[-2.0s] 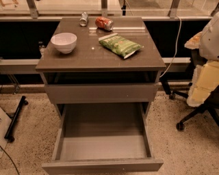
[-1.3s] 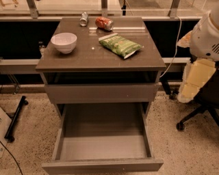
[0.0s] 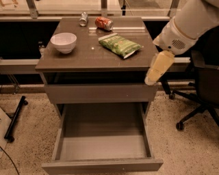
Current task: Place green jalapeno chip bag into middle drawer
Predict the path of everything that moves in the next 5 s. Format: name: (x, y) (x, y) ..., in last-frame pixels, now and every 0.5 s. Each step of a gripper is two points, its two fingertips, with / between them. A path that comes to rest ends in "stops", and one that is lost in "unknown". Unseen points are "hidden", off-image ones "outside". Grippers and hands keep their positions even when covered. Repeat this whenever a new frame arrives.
green jalapeno chip bag: (120, 45) (120, 45) (120, 45) (120, 45) (120, 45) (120, 45) (120, 45) (118, 45) (116, 45) stops
robot gripper with yellow fingers: (149, 83)/(153, 42) (137, 75)/(145, 38) (129, 67)/(140, 35) (124, 60)/(137, 33) (121, 56)/(135, 33) (118, 57)/(133, 34) (116, 57)/(131, 35) (116, 56)/(126, 38) (118, 50)/(121, 44) (117, 49)/(120, 44) (116, 48)/(119, 44)

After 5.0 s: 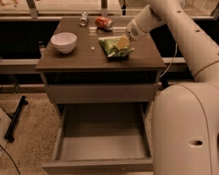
green jalapeno chip bag: (115, 46) (114, 50) (113, 55) (116, 65) (119, 75) (118, 87) (110, 103) (105, 108) (103, 114) (104, 118) (106, 122)
robot gripper with yellow fingers: (116, 48)/(119, 44) (118, 48)/(119, 44) (122, 50)/(120, 45) (125, 59)/(123, 54) (128, 68)/(127, 64) (126, 80)/(125, 75) (115, 97)/(114, 92) (108, 102)/(108, 99) (105, 109)/(105, 105) (106, 113)/(106, 110) (107, 118)/(107, 114)

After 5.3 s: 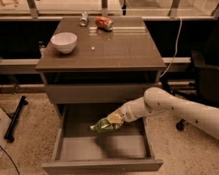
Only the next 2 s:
green jalapeno chip bag: (107, 125) (112, 132) (117, 136) (117, 136) (117, 138)
robot gripper with yellow fingers: (108, 121)/(108, 117) (113, 128)/(113, 125) (118, 135)/(118, 132) (118, 138)/(120, 133) (115, 141)/(123, 132)

